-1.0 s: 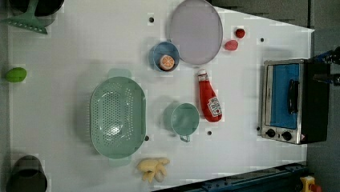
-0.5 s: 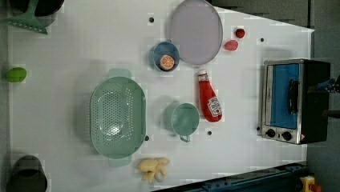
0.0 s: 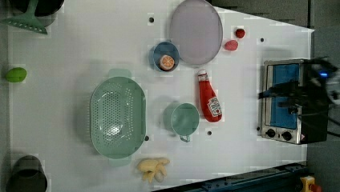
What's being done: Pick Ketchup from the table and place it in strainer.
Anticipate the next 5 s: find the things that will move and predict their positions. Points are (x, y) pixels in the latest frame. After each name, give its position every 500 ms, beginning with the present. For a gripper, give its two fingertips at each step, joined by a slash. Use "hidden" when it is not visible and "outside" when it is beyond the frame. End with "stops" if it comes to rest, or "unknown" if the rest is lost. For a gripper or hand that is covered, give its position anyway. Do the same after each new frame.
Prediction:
red ketchup bottle: (209, 99) (209, 99) (209, 99) (209, 99) (212, 96) (227, 97) (255, 88) (235, 90) (183, 104) (139, 111) (124, 115)
robot gripper: (259, 96)/(278, 104) (230, 106)/(249, 105) (218, 100)/(234, 101) (201, 109)/(215, 108) (203, 108)/(216, 108) (218, 109)/(232, 108) (244, 103)/(260, 102) (221, 106)/(240, 106) (168, 120)/(187, 120) (123, 126)/(144, 126) (151, 112)/(172, 118)

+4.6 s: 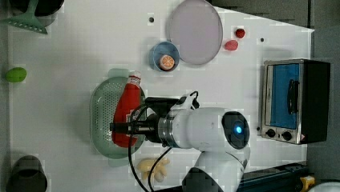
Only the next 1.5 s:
red ketchup bottle: (127, 114) (123, 115) (119, 116) (115, 118)
robot gripper: (110, 127)/(132, 127) (167, 106)/(187, 114) (224, 85)/(243, 102) (274, 66)/(292, 90)

